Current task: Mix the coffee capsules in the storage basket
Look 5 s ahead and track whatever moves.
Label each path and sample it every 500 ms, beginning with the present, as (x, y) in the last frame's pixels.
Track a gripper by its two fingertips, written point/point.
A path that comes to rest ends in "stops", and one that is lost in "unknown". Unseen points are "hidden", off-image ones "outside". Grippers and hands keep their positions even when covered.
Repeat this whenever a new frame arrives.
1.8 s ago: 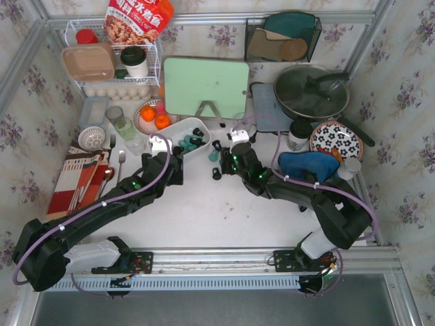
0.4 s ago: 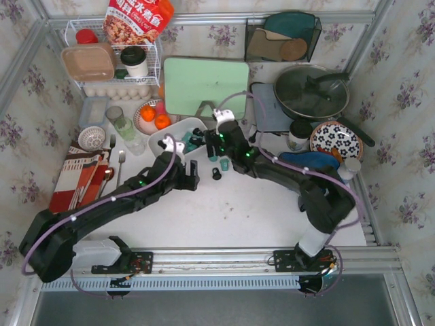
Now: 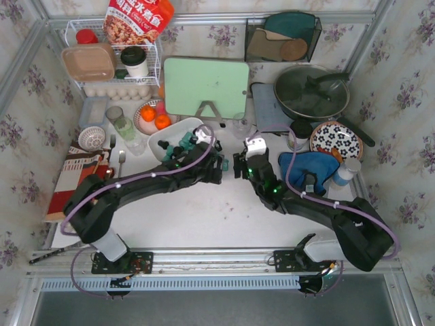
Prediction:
robot's left gripper: (203, 171)/(221, 175) (207, 172)/(223, 174) (208, 174)/(221, 175) (210, 173)/(218, 174) (197, 162)/(206, 162) (167, 149)/(176, 147) (160, 155)/(168, 153) (153, 154)/(172, 150) (145, 162)/(165, 160) (144, 178)/(163, 177) (143, 180)/(163, 179)
robot's right gripper: (237, 161)/(255, 158) (239, 157)/(258, 155) (238, 157)/(256, 155) (237, 158)/(255, 155) (236, 159)/(254, 157) (234, 161)/(252, 158) (233, 162)/(251, 159) (230, 162)/(248, 159) (231, 163)/(247, 160) (231, 165)/(243, 162) (234, 163)/(242, 161)

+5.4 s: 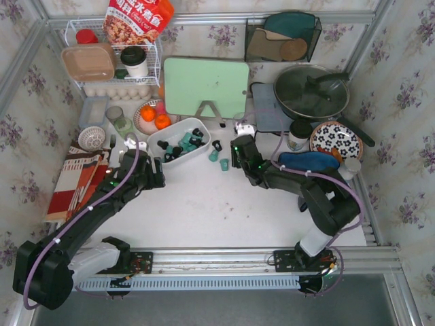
robot's right gripper: (235, 155)/(241, 154) (206, 120)/(212, 119) (187, 132)/(193, 130) (181, 138)/(187, 136) (174, 135)/(187, 131) (198, 141)/(214, 135) (218, 163)/(232, 159) (221, 168)/(231, 165) (221, 160)/(227, 159) (198, 130)/(204, 128) (191, 135)/(205, 130)

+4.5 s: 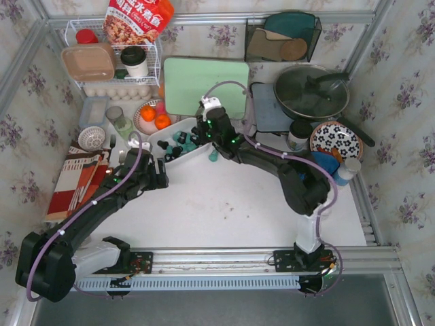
teal coffee capsule: (213, 156) (213, 156) hidden hidden hidden hidden (211, 170) (212, 168) hidden hidden hidden
robot's left gripper: (150, 182)/(168, 180) (150, 182)/(168, 180) (150, 182)/(169, 181) (150, 182)/(169, 180) (150, 181)/(169, 180) (160, 181)/(180, 183) (196, 171)/(209, 192) (212, 163)/(221, 182) (212, 166)/(218, 177) (182, 151)/(191, 158) (160, 145)/(171, 146)
robot's right gripper: (198, 130)/(204, 128) (191, 135)/(206, 130) (211, 149)/(226, 145) (209, 152)/(222, 150) (213, 156)/(221, 155) (215, 164)/(222, 161) (209, 173)/(215, 169) (208, 173)/(213, 169) (206, 173)/(213, 167) (217, 162)/(231, 157) (224, 159)/(240, 156)

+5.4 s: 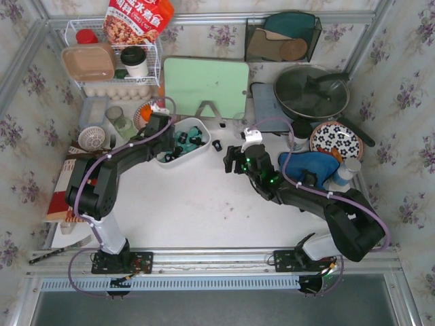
robot's left gripper: (157, 144)/(171, 144) (153, 143)/(171, 143) (150, 161)/(168, 161) (156, 164)/(175, 167) (194, 165)/(207, 183) (222, 161)/(232, 183) (231, 159)/(240, 180) (234, 166)/(238, 177) (229, 170)/(234, 180) (197, 148)/(206, 155) (162, 138)/(172, 140)
robot's right gripper: (224, 158)/(241, 155) (232, 150)/(249, 150) (242, 147)/(255, 149) (243, 150)/(247, 150) (235, 151)/(240, 152) (227, 162)/(230, 162) (230, 164)/(232, 163) (230, 163)/(233, 163) (223, 160)/(232, 161) (226, 149)/(239, 149) (223, 143)/(237, 143)

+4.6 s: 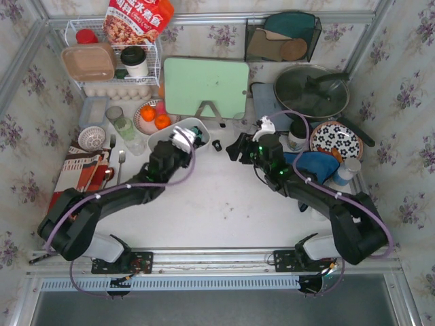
black coffee capsule: (217, 145) hidden hidden hidden hidden (222, 163) hidden hidden hidden hidden hidden
robot's left gripper: (184, 143)/(194, 148) (161, 139)/(170, 140) (160, 143)/(175, 145) (161, 142)/(177, 144) (175, 152)/(190, 161) (206, 151)/(216, 173) (222, 156)/(228, 179) (224, 163)/(228, 174) (181, 137)/(189, 145) (159, 139)/(169, 143) (152, 138)/(173, 145)
robot's right gripper: (227, 147)/(241, 148) (222, 142)/(237, 141) (216, 142)/(231, 139) (215, 141)/(225, 138) (220, 146)/(227, 144) (217, 161)/(223, 160) (216, 166)/(221, 165) (215, 167)/(225, 164) (229, 156)/(245, 153) (233, 159)/(251, 156) (236, 157)/(254, 154)

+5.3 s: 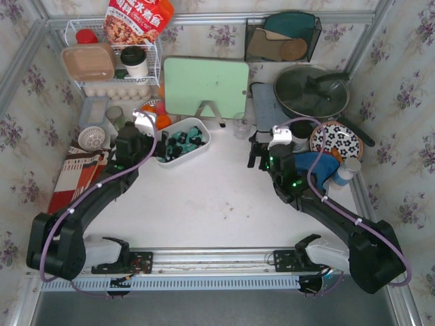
robot's left gripper: (145, 135)/(167, 141) (125, 155)/(150, 159) (121, 166)/(145, 166) (114, 165)/(137, 163) (119, 161)/(141, 160) stops
robot's right gripper: (251, 152)/(275, 152) (284, 158)/(308, 163) (291, 154)/(315, 160) (285, 153)/(308, 155) stops

